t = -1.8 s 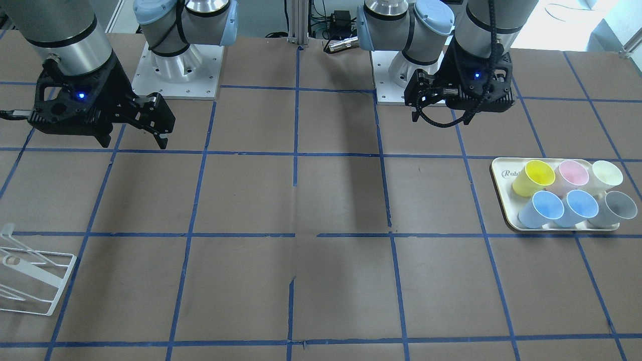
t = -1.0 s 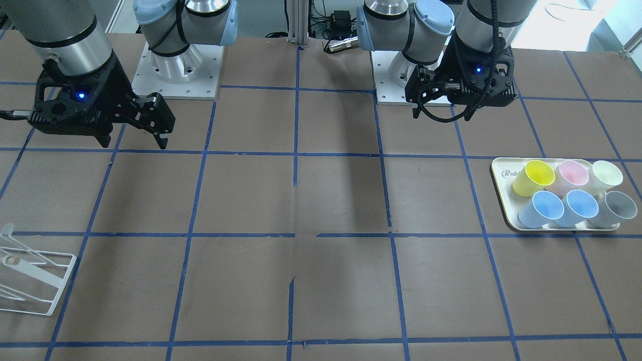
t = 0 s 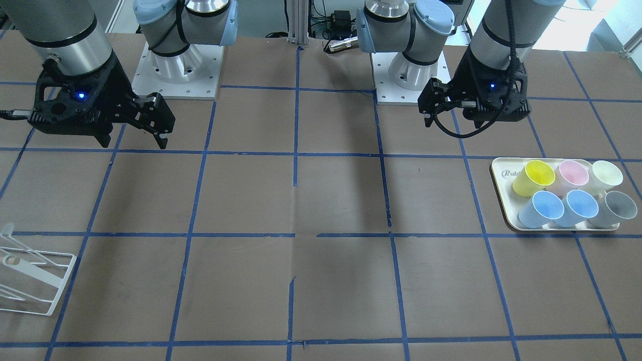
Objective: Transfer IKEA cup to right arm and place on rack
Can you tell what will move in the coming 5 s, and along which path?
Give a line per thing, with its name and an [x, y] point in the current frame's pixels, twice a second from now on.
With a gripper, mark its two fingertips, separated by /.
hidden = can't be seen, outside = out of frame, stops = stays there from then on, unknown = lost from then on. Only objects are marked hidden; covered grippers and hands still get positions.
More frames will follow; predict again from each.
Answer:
robot's left gripper: [475, 126]/[430, 125] [519, 145]/[475, 141] [569, 163]/[525, 153] [610, 184]/[567, 170] [610, 212]/[570, 193] [595, 224]/[559, 202] [584, 226]/[552, 203] [574, 226]/[547, 206] [563, 222]/[548, 210] [557, 221]/[547, 212] [553, 216]/[552, 215]

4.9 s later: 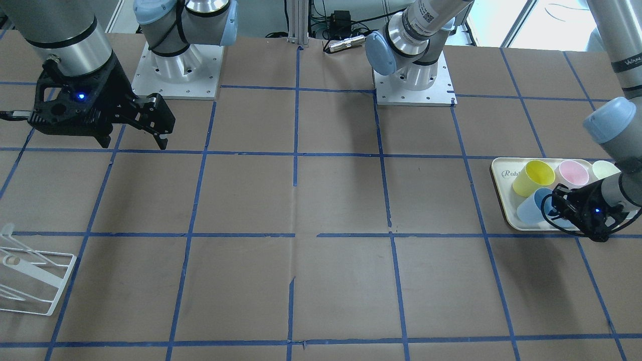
light blue cup: [537, 207] [508, 204] [479, 202] [442, 194] [378, 164] [314, 134] [257, 108] [243, 103] [229, 98] [217, 93] [206, 88]
robot's left gripper: [551, 216]/[550, 215] [565, 215]/[565, 215] [527, 218]/[526, 217] [453, 196]/[452, 196] [378, 146]/[377, 146] [311, 118]/[310, 118] [267, 114]/[267, 113] [252, 109]/[251, 109] [247, 106]/[246, 105] [231, 101]/[231, 101] [217, 96]/[217, 95]
robot's right gripper: [162, 145]/[110, 143] [162, 145]/[110, 143] [162, 145]/[110, 143] [162, 145]/[110, 143] [159, 146]/[107, 145] [140, 137]/[101, 142] [130, 94]/[116, 118] [124, 54]/[136, 95] [139, 76]/[154, 109] [140, 79]/[160, 111] [162, 84]/[177, 114]

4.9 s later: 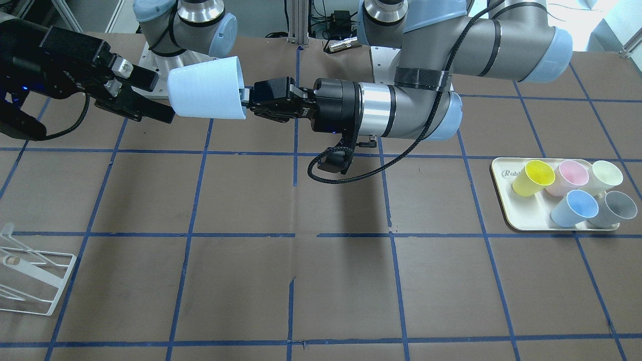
light blue cup: [207, 88] [205, 88] [204, 87] [203, 89] [200, 92] [180, 102] [117, 141] [53, 182] [11, 208] [3, 218] [11, 227]
robot's left gripper: [220, 97]/[220, 96] [215, 97]/[215, 96] [214, 97]/[214, 97] [215, 98]/[214, 97] [225, 105]/[221, 92] [276, 128]/[275, 116] [371, 142]/[362, 135] [445, 141]/[416, 136] [476, 114]/[435, 114] [452, 120]/[407, 123] [443, 138]/[400, 140]
robot's right gripper: [156, 84]/[173, 114] [167, 81]/[182, 111] [172, 84]/[184, 111] [178, 93]/[186, 112] [173, 97]/[181, 116] [153, 105]/[160, 123] [101, 161]/[89, 168] [32, 195]/[2, 194] outside outside outside

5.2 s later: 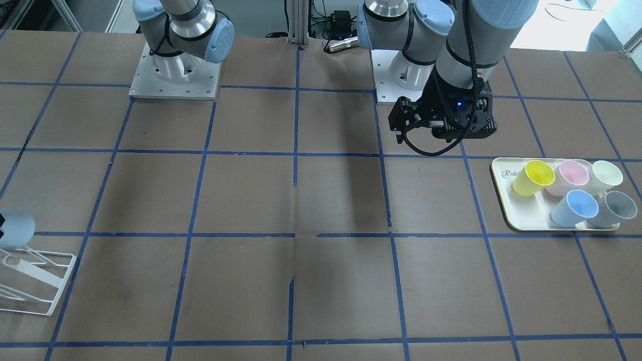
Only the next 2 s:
light blue cup: [13, 230] [18, 234] [23, 239] stops
robot's right gripper: outside [1, 237]/outside outside [36, 130]/outside [146, 122]/[93, 120]

